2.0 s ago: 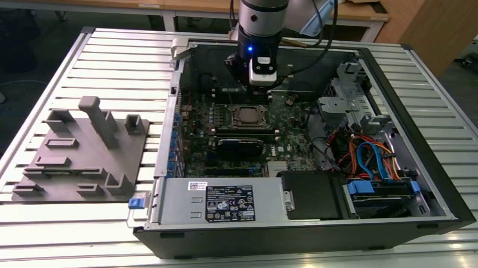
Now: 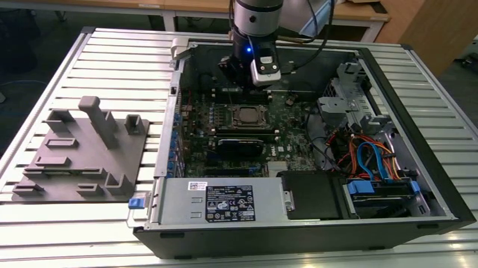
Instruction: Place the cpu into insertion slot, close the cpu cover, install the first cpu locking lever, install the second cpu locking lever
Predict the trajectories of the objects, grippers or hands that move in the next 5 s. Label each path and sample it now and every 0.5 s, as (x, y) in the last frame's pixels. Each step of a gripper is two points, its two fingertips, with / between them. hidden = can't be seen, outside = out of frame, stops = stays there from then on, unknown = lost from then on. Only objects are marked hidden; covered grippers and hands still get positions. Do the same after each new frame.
gripper: (245, 105)/(245, 105) (244, 105)/(244, 105) (244, 106)/(244, 106) (243, 106)/(243, 106) (236, 106)/(236, 106) (232, 106)/(232, 106) (225, 105)/(225, 105) (224, 105)/(224, 105) (223, 103)/(223, 103) stops

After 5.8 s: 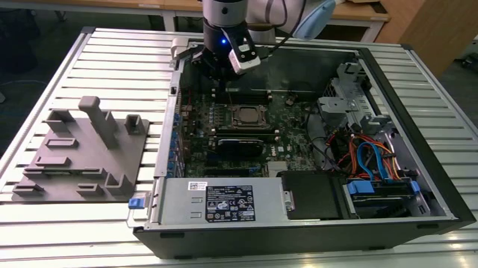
metal cpu locking lever: (230, 97) (230, 97) (230, 97) (230, 97) (231, 96) (234, 97) (238, 98) (242, 99) (246, 100) stops
gripper: (222, 98)/(222, 98) (222, 97)/(222, 97) (222, 97)/(222, 97) (223, 97)/(223, 97) (225, 97)/(225, 97) (227, 97)/(227, 97) (229, 97)/(229, 97) stops

